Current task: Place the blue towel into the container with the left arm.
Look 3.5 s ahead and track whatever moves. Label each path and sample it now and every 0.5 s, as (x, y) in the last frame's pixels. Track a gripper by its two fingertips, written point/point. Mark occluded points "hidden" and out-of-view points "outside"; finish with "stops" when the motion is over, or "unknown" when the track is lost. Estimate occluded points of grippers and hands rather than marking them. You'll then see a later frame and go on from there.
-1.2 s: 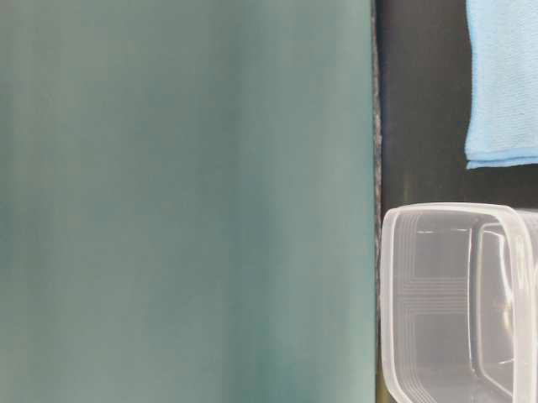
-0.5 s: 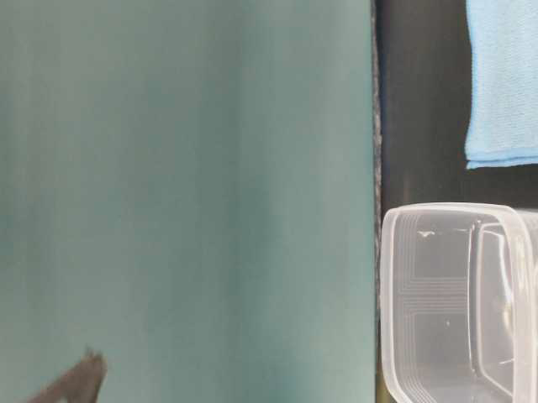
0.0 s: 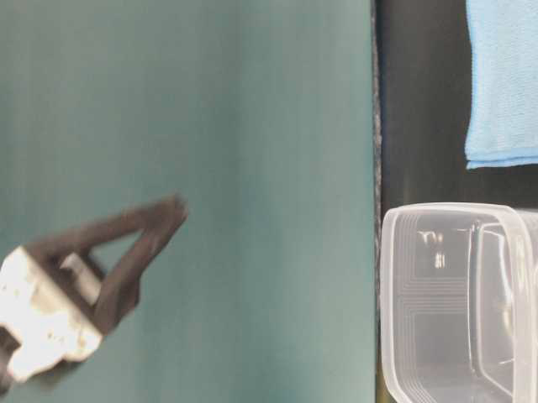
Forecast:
blue towel: (503, 82) (503, 82) (503, 82) (505, 83) (327, 124) (255, 188) (331, 252) (390, 302)
robot gripper: (186, 210)/(178, 197) (391, 46)/(393, 35) (516, 44)/(513, 17) (531, 46)/(529, 27) (313, 106)/(308, 95) (220, 192)/(214, 181) (299, 264)/(292, 254) (361, 322)/(353, 311)

